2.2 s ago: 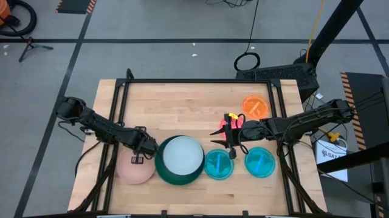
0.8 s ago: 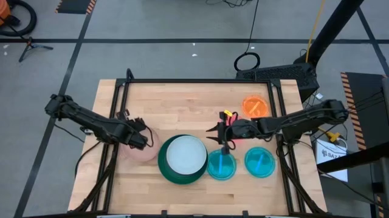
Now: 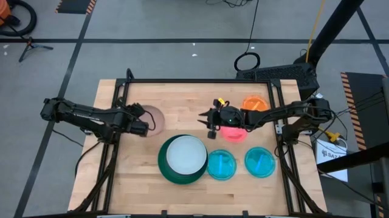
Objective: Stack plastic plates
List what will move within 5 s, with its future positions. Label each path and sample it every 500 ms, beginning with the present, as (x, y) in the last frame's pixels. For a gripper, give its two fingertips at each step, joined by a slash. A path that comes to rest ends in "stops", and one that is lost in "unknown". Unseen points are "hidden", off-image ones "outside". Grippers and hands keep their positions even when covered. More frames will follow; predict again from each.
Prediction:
pale pink plate: (146, 121) (157, 116) (169, 120) (181, 124) (182, 125) (184, 126) (189, 140) (193, 148) (190, 152) (186, 154) (186, 154)
robot's left gripper: (134, 107)/(135, 108) (142, 104)/(143, 105) (157, 103)/(158, 104) (164, 111)/(164, 111) (165, 110)/(166, 111) (165, 110)/(169, 116) (157, 106)/(162, 112) (153, 108)/(158, 115) (152, 111)/(157, 117) (152, 114)/(157, 121) (152, 114)/(157, 121)
robot's right gripper: (197, 119)/(198, 115) (194, 112)/(195, 108) (191, 111)/(192, 105) (190, 115)/(192, 109) (192, 114)/(192, 111) (193, 114)/(193, 114) (198, 128)/(198, 127) (198, 132)/(199, 131) (197, 134)/(200, 131) (200, 130)/(204, 127) (228, 133)/(233, 130)

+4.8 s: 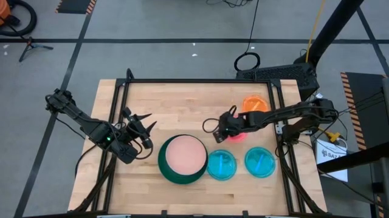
translucent hot pink plate: (233, 128) (233, 128) (233, 128) (230, 130) (213, 136) (195, 143) (186, 150) (186, 153) stops
robot's right gripper: (218, 134)/(222, 131) (223, 133)/(228, 130) (223, 137)/(227, 133) (223, 135)/(226, 133) (222, 130)/(222, 130) (198, 140)/(198, 140) (192, 163)/(192, 163) (194, 163)/(194, 158) (214, 159)/(214, 154) (221, 150)/(222, 145) (226, 152)/(228, 147)

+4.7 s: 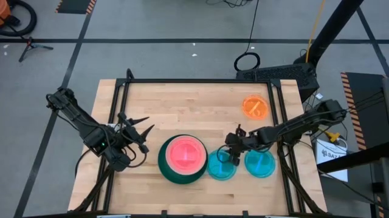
translucent teal plate: (221, 164) (227, 162) (230, 165) (224, 167) (223, 164) (217, 156) (201, 149) (192, 146) (188, 149) (188, 151) (188, 153)
robot's right gripper: (225, 151)/(226, 147) (226, 152)/(228, 148) (225, 153)/(227, 149) (225, 152)/(225, 152) (228, 150)/(228, 150) (222, 141)/(222, 141) (203, 133)/(203, 133) (203, 135)/(203, 135) (195, 136)/(195, 135) (195, 138)/(196, 136) (202, 139)/(205, 135)

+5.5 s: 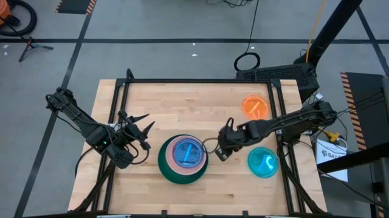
translucent teal plate: (263, 162) (263, 162) (263, 162) (263, 162) (262, 162) (254, 159) (224, 149) (199, 142) (192, 148) (189, 151) (189, 151)
robot's left gripper: (150, 114)/(155, 121) (150, 114)/(155, 121) (150, 113)/(155, 120) (150, 113)/(155, 120) (150, 113)/(155, 120) (150, 113)/(155, 120) (150, 114)/(155, 121) (152, 119)/(157, 126) (154, 131)/(158, 138) (154, 142)/(158, 149) (154, 142)/(158, 149)
robot's right gripper: (222, 151)/(226, 148) (245, 166)/(250, 163) (245, 169)/(250, 166) (248, 170)/(252, 167) (248, 168)/(250, 167) (246, 166)/(246, 166) (225, 150)/(225, 150) (205, 154)/(205, 154) (200, 160)/(200, 160) (200, 162)/(200, 161) (202, 163)/(200, 158)

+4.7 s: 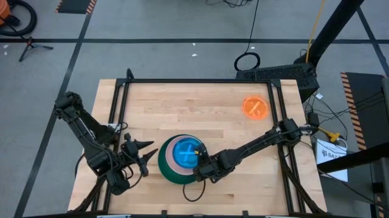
translucent orange plate: (255, 107) (255, 107) (255, 107) (255, 107) (255, 107) (255, 107) (254, 106) (234, 111) (209, 118) (195, 150) (189, 156)
robot's left gripper: (154, 142)/(158, 149) (154, 142)/(158, 149) (155, 139)/(159, 147) (156, 132)/(161, 139) (158, 120)/(164, 126) (158, 117)/(164, 123) (158, 118)/(164, 124) (158, 125)/(163, 131) (158, 126)/(163, 132) (159, 130)/(163, 137) (158, 156)/(160, 164)
robot's right gripper: (201, 163)/(199, 160) (202, 163)/(200, 156) (214, 147)/(212, 140) (226, 116)/(228, 110) (242, 112)/(247, 108) (241, 109)/(245, 106) (240, 110)/(242, 108) (237, 110)/(237, 109) (212, 127)/(212, 127) (201, 166)/(201, 166) (195, 169)/(194, 167)

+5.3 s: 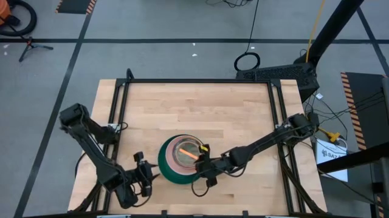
pale pink plate: (186, 154) (186, 154) (186, 145) (187, 136) stops
large dark green plate: (183, 159) (183, 159) (183, 150) (182, 140) stops
light grey plate: (185, 155) (185, 155) (186, 146) (186, 137) stops
translucent hot pink plate: (188, 153) (188, 153) (188, 144) (188, 135) stops
translucent teal plate: (188, 153) (188, 153) (188, 144) (188, 135) stops
translucent teal plate: (188, 153) (188, 153) (188, 144) (188, 135) stops
translucent orange plate: (188, 152) (188, 153) (188, 144) (188, 134) stops
robot's left gripper: (158, 166)/(160, 174) (163, 181)/(163, 183) (168, 177)/(168, 177) (167, 155)/(167, 155) (171, 150)/(171, 150) (161, 134)/(161, 134) (153, 131)/(153, 131) stops
robot's right gripper: (195, 168)/(194, 163) (203, 181)/(201, 174) (206, 173)/(206, 173) (201, 155)/(201, 155) (201, 153)/(201, 153) (212, 138)/(212, 138) (231, 132)/(231, 132) (240, 128)/(240, 128) (245, 133)/(245, 133) (243, 135)/(243, 135) (243, 136)/(243, 135)

